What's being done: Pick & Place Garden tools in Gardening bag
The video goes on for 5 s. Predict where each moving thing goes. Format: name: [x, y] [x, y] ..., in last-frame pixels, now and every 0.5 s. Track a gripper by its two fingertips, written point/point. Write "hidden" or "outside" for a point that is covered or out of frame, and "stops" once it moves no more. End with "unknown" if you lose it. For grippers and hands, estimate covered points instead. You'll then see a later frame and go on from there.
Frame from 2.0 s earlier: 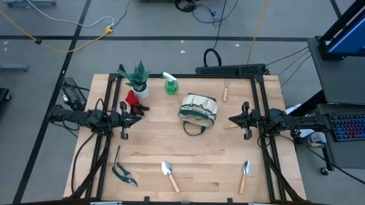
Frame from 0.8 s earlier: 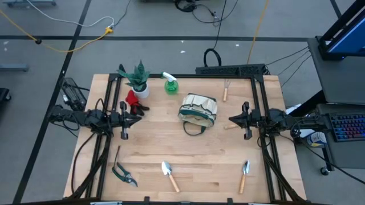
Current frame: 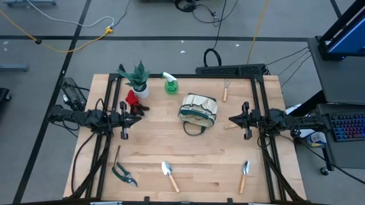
robot's left gripper: [142, 118]/[142, 119] [142, 118]/[142, 119] [142, 118]/[142, 119] [142, 118]/[142, 119] [139, 108]/[140, 109] [140, 111]/[140, 112] [140, 109]/[140, 110] [139, 106]/[140, 114] stops
robot's right gripper: [228, 120]/[228, 120] [228, 120]/[228, 120] [228, 120]/[228, 120] [229, 119]/[229, 119] [229, 119]/[229, 115] [221, 122]/[221, 116] [217, 124]/[217, 119] [206, 125]/[207, 119] [205, 123]/[206, 117] stops

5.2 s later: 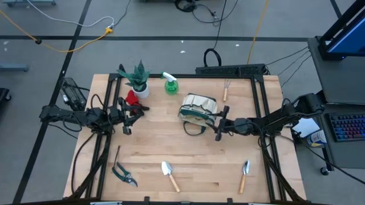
beige and green gardening bag: [198, 111] [198, 110] [198, 110] [198, 111] [196, 121] [194, 123] [193, 121] [189, 111] [188, 106] stops
robot's left gripper: [141, 108]/[143, 115] [141, 108]/[143, 115] [141, 108]/[143, 115] [141, 108]/[143, 115] [141, 108]/[143, 115] [141, 107]/[142, 114] [146, 109]/[147, 116] [162, 111]/[163, 119] [176, 115]/[176, 122] [182, 111]/[182, 118] [180, 108]/[179, 115]
robot's right gripper: [205, 122]/[208, 114] [207, 120]/[210, 111] [208, 113]/[210, 110] [208, 110]/[208, 110] [202, 110]/[202, 110] [201, 110]/[201, 110] [199, 107]/[199, 107] [200, 103]/[200, 103] stops

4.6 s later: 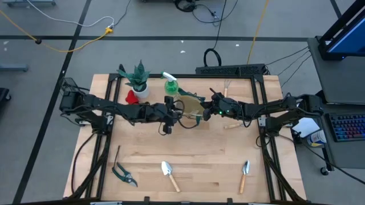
beige and green gardening bag: [188, 105] [188, 105] [188, 104] [187, 106] [187, 110] [188, 116] [188, 122] stops
robot's left gripper: [182, 109]/[181, 116] [180, 107]/[179, 114] [178, 108]/[177, 112] [178, 110]/[178, 111] [179, 116]/[179, 116] [180, 127]/[180, 128] [179, 132]/[179, 133] [178, 130]/[178, 131] [176, 127]/[175, 130] [176, 126]/[174, 132] [173, 123]/[171, 130]
robot's right gripper: [200, 103]/[200, 103] [200, 103]/[200, 103] [200, 103]/[200, 103] [200, 102]/[200, 102] [198, 103]/[198, 103] [198, 104]/[198, 104] [196, 111]/[196, 111] [195, 112]/[196, 109] stops

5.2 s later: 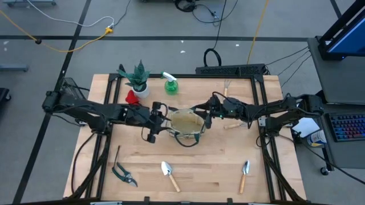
robot's left gripper: [171, 120]/[169, 127] [161, 114]/[161, 121] [153, 106]/[155, 113] stops
robot's right gripper: [194, 110]/[195, 106] [196, 103]/[198, 98] [197, 98]/[200, 94] [202, 98]/[204, 94] [209, 94]/[212, 92] [220, 93]/[224, 91] [223, 89]/[228, 88] [223, 92]/[228, 91] [222, 94]/[227, 93] [220, 89]/[223, 88] [224, 91]/[228, 90]

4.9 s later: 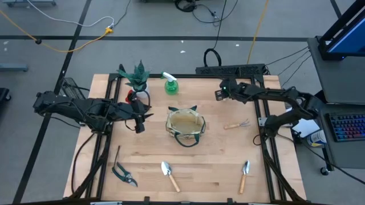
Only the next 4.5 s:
wooden-handled garden fork: [226, 91] hidden hidden [225, 90] [224, 88] [216, 84] [198, 88] [177, 99] [178, 105] [178, 110]
robot's right gripper: [224, 90]/[228, 89] [223, 92]/[227, 91] [225, 94]/[229, 93] [226, 95]/[230, 94] [226, 93]/[227, 93] [218, 89]/[220, 88] [201, 92]/[202, 90] [184, 102]/[185, 100] [184, 107]/[185, 105] [186, 113]/[186, 111]

